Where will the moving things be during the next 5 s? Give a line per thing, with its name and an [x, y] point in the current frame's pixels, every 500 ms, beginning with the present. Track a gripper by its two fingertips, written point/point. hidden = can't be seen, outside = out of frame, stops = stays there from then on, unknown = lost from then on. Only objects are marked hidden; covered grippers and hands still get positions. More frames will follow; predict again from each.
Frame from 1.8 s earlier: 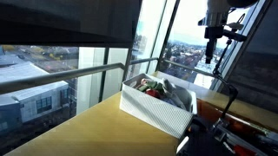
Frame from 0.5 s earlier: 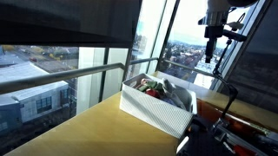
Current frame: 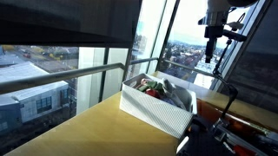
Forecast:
plush radish: [151, 89] [151, 89] [151, 89] [151, 89] [151, 89] [151, 89] [151, 90] [151, 90] [151, 89] [152, 74] [148, 70]
gripper: [210, 58]/[208, 63] [210, 58]/[208, 63] [206, 58]/[204, 63] [185, 53]/[183, 58] [169, 56]/[165, 59] [158, 77]/[154, 81] [157, 97]/[153, 103] [155, 98]/[152, 103] [155, 96]/[154, 97] [158, 78]/[158, 79] [159, 61]/[159, 62]

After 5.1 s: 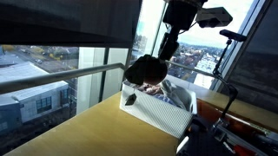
plush radish: [146, 71] [139, 97] [124, 135] [122, 133] stops
peach cloth: [148, 87] [148, 87] [148, 87] [148, 87] [148, 87] [148, 87] [148, 89] [147, 90] [146, 85] [146, 69] hidden
lavender checkered garment: [165, 101] [165, 101] [165, 101] [165, 101] [165, 101] [165, 101] [165, 102] [165, 102] [162, 97] [156, 87] [146, 68]
pale grey-green cloth: [171, 93] [171, 93] [171, 93] [171, 93] [171, 93] [171, 93] [172, 95] [171, 96] [169, 91] [171, 80] [172, 64]
gripper: [157, 68]/[157, 69] [150, 89]/[151, 91] [143, 83]/[143, 91] [151, 65]/[149, 74] [161, 66]/[156, 72] [159, 78]/[154, 83] [158, 93]/[153, 100] [156, 99]/[153, 103] [155, 91]/[155, 91] [158, 73]/[158, 73] [157, 46]/[157, 46]

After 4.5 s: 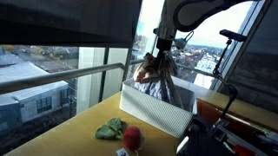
peach cloth: [146, 68] hidden hidden hidden [119, 36] [123, 71] [123, 101] [117, 119] [115, 120] [110, 124] [107, 127]
lavender checkered garment: [156, 87] [145, 67] [135, 48] [127, 46] [125, 80] [128, 115] [123, 134] [125, 141] [124, 141] [126, 143] [128, 145]
pale grey-green cloth: [171, 79] [172, 63] [174, 47] [171, 44] [161, 64] [159, 91] [161, 106] [160, 113] [158, 112] [154, 120] [151, 126]
gripper: [158, 71]/[158, 71] [156, 43]/[156, 43] outside outside [141, 19]/[141, 19] [143, 66]/[143, 66] [143, 92]/[143, 92] [141, 105]/[141, 105] [138, 102]/[138, 102] [132, 95]/[132, 104] [132, 76]/[132, 91]

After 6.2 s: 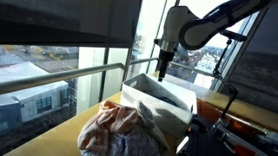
peach cloth: [106, 126] [106, 126] [106, 126] [106, 126] [106, 126] [106, 126] [106, 126] [106, 126] [106, 127] [106, 128] [104, 132]
dark teal cloth: [166, 103] [166, 103] [167, 103] [169, 103] [172, 103] [174, 98] [172, 86] [164, 63] [155, 61] [149, 81] [142, 105]
gripper: [162, 73]/[160, 81] [167, 90]/[166, 99] [171, 109]/[171, 119] [173, 110]/[173, 118] [184, 114]/[184, 116] [189, 92]/[189, 93] [183, 64]/[183, 65] [180, 17]/[180, 17] outside outside [172, 35]/[172, 36]

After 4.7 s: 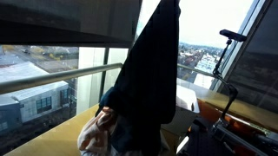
peach cloth: [106, 128] [103, 135] [103, 135] [103, 135] [103, 135] [106, 129] stops
dark teal cloth: [146, 91] [140, 115] [136, 124] [129, 127] [123, 133] hidden hidden hidden hidden hidden hidden
gripper: outside [175, 62]/[175, 62] [174, 87]/[175, 87] [150, 78]/[150, 79] [129, 73]/[129, 79] [135, 64]/[135, 74] [160, 63]/[160, 69] [173, 77]/[173, 83] [171, 89]/[171, 96] [172, 98]/[172, 107] [166, 103]/[167, 113]

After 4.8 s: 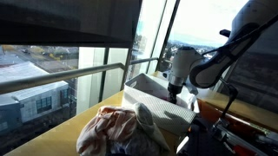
pink cloth: [168, 103] [168, 104] [167, 105] [166, 104] [167, 103] [166, 94] [164, 83] [160, 76] [154, 79] [144, 87] [136, 94]
white textured cloth: hidden hidden hidden hidden hidden [155, 94] [151, 81] [144, 73] [134, 76] [122, 88] [115, 99]
gripper: [169, 102]/[169, 111] [164, 104]/[164, 115] [162, 106]/[162, 114] [160, 108]/[160, 111] [160, 106]/[160, 108] [161, 92]/[161, 94] [162, 71]/[162, 73] [156, 60]/[156, 62] [149, 58]/[149, 60] [135, 72]/[135, 75] [122, 87]/[121, 90]

